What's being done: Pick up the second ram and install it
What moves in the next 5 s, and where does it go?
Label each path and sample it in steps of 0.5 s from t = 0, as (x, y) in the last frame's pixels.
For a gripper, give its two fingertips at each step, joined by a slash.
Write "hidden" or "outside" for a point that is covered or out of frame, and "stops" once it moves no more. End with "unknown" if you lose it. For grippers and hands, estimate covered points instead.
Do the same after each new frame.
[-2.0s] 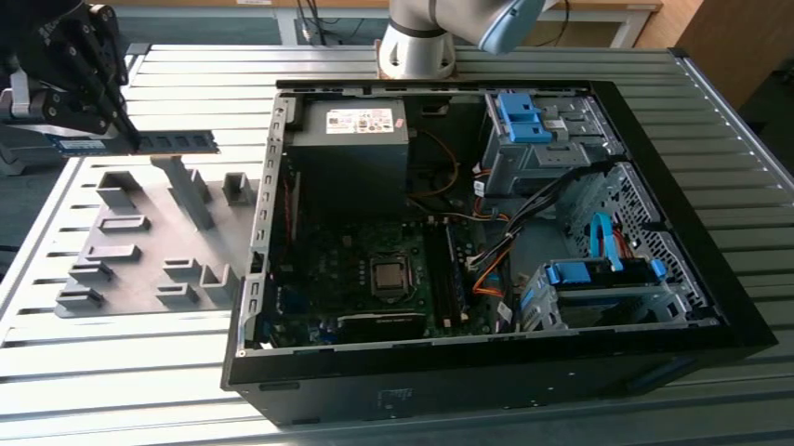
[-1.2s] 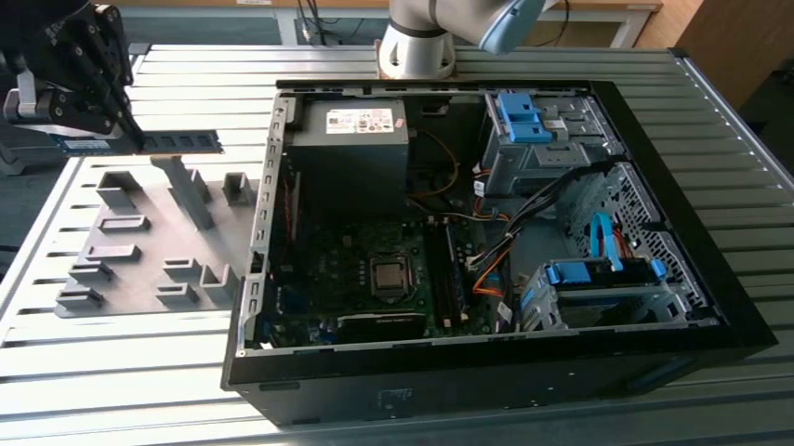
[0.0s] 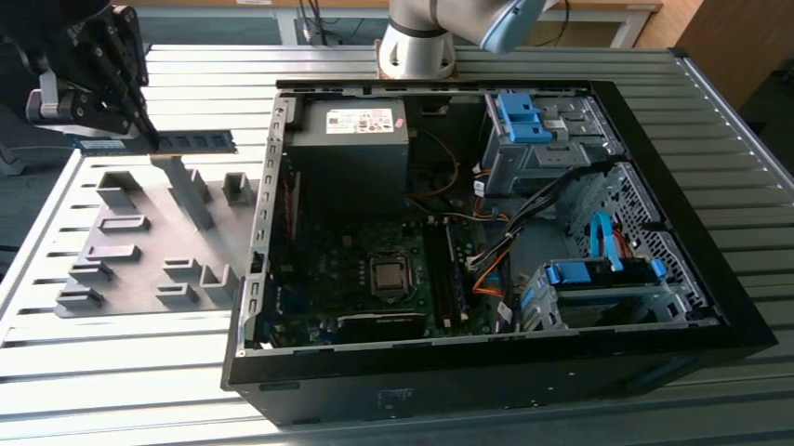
blue RAM stick: (153, 142) (158, 142) (164, 142) (172, 142) (180, 142) (188, 142) (196, 142) (203, 142) (208, 142) (214, 142) (221, 142)
gripper: (160, 165)/(159, 169) (166, 165)/(165, 169) (171, 165)/(170, 169) (176, 165)/(175, 169) (187, 165)/(186, 169) (193, 165)/(192, 169) (201, 165)/(201, 169) (210, 166)/(209, 169) (211, 166)/(210, 169) (215, 165)/(214, 169) (224, 165)/(223, 169)

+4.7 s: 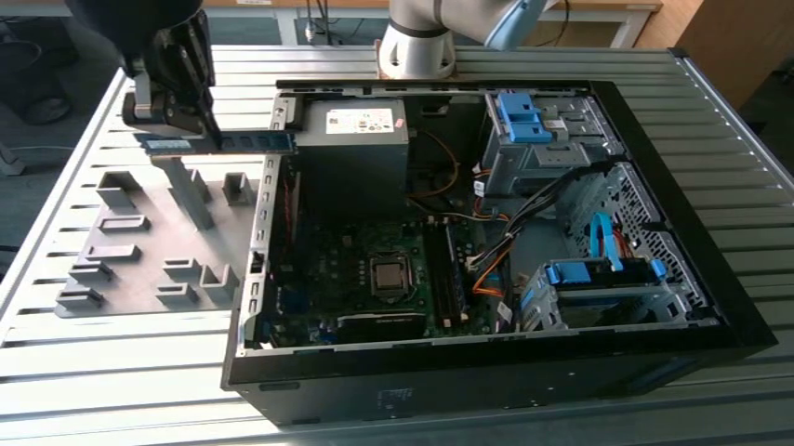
blue RAM stick: (216, 142) (225, 142) (235, 142) (245, 142) (255, 142) (267, 142) (278, 142) (290, 142) (301, 142) (311, 142) (321, 142)
gripper: (218, 165)/(218, 169) (227, 165)/(227, 169) (236, 165)/(236, 169) (245, 166)/(244, 169) (255, 166)/(254, 169) (266, 166)/(265, 169) (276, 166)/(276, 169) (287, 166)/(286, 170) (297, 166)/(297, 170) (307, 166)/(307, 170) (317, 166)/(317, 170)

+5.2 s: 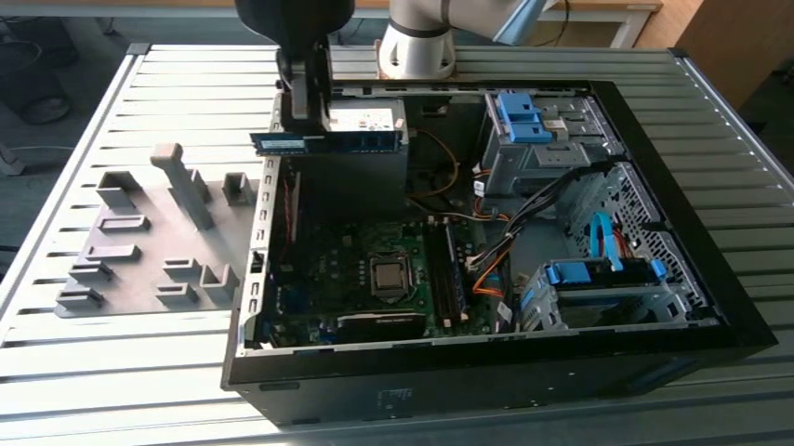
blue RAM stick: (326, 142) (336, 142) (347, 142) (359, 142) (372, 142) (385, 142) (397, 142) (411, 142) (425, 142) (439, 142) (441, 142)
gripper: (321, 166)/(321, 170) (331, 166)/(331, 170) (341, 166)/(341, 170) (352, 166)/(351, 170) (363, 166)/(363, 170) (375, 166)/(375, 169) (387, 166)/(387, 169) (400, 166)/(400, 169) (413, 166)/(413, 169) (425, 166)/(426, 169) (434, 166)/(434, 169)

